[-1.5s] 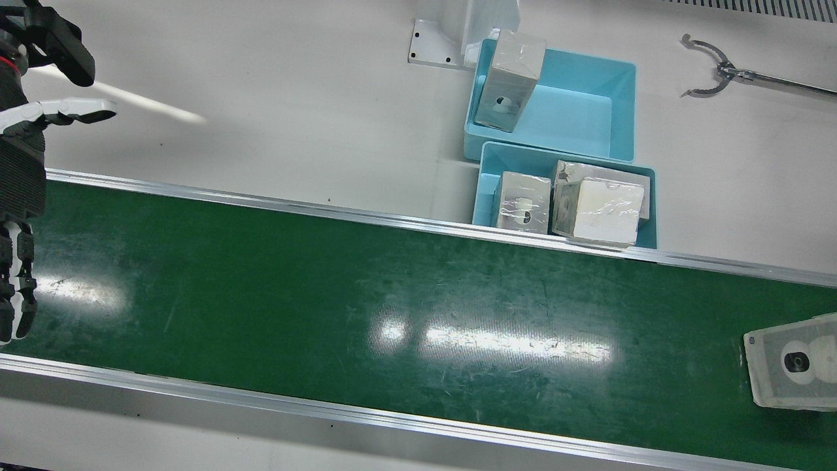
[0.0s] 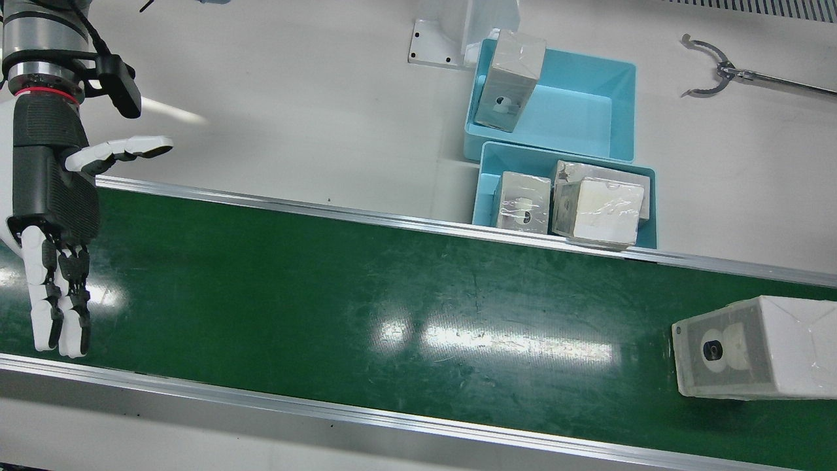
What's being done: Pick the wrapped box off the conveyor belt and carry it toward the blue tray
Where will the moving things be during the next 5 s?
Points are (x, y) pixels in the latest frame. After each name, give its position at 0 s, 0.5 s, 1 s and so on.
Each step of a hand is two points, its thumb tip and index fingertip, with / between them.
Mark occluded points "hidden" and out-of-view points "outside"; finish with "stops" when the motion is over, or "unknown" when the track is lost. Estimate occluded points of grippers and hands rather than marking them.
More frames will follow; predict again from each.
plastic-wrapped white box: (761, 348) (736, 344) (710, 341) (685, 337) (657, 333) (629, 329) (601, 324) (573, 321) (544, 317) (515, 313) (485, 308)
five-fingered robot hand: (173, 144)/(43, 349) (182, 152)/(58, 354) (192, 161)/(74, 359) (201, 168)/(87, 364) (205, 173)/(93, 368) (209, 177)/(99, 372) (215, 183)/(106, 377) (223, 191)/(115, 384) (229, 196)/(122, 389) stops

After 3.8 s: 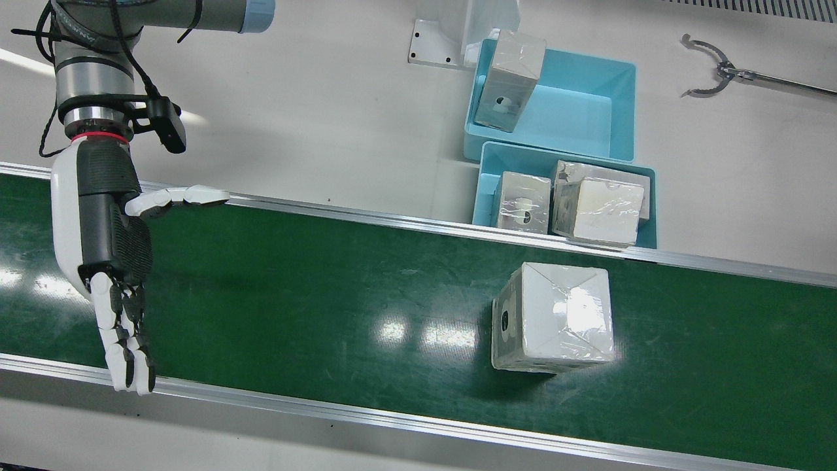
plastic-wrapped white box: (553, 318) (524, 314) (494, 310) (465, 305) (435, 301) (405, 296) (372, 293) (343, 289) (315, 285) (293, 281) (277, 277)
five-fingered robot hand: (229, 196)/(122, 389) (229, 196)/(122, 389) (229, 196)/(123, 390) (238, 199)/(137, 390) (251, 202)/(156, 389) (264, 207)/(173, 388) (283, 218)/(185, 387) (295, 217)/(199, 385) (307, 215)/(213, 383) (311, 214)/(226, 378) (308, 214)/(238, 369)

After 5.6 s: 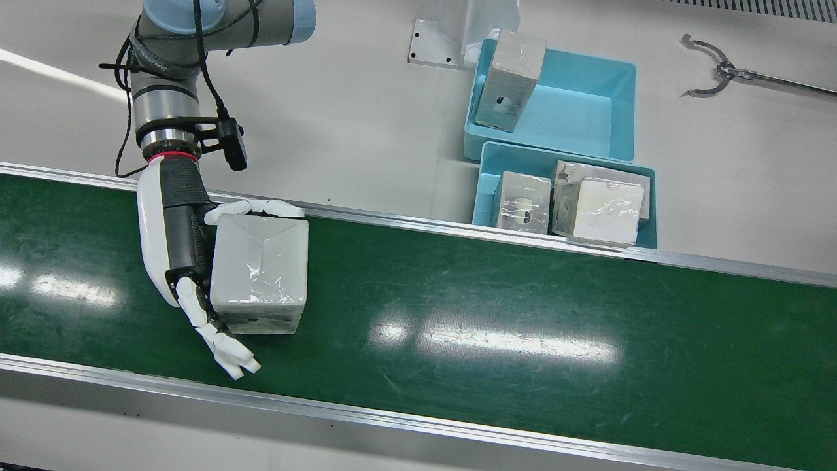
plastic-wrapped white box: (259, 273) (255, 251) (325, 195) (416, 130) (472, 112) (517, 109) (562, 105) (570, 101) (561, 116) (551, 133) (544, 145)
five-fingered robot hand: (305, 213)/(251, 360) (293, 195)/(274, 307) (353, 131)/(352, 244) (433, 54)/(446, 179) (486, 41)/(499, 157) (530, 48)/(541, 148) (574, 56)/(582, 139) (580, 45)/(592, 130) (571, 34)/(581, 126) (560, 22)/(568, 123) (552, 13)/(558, 120)

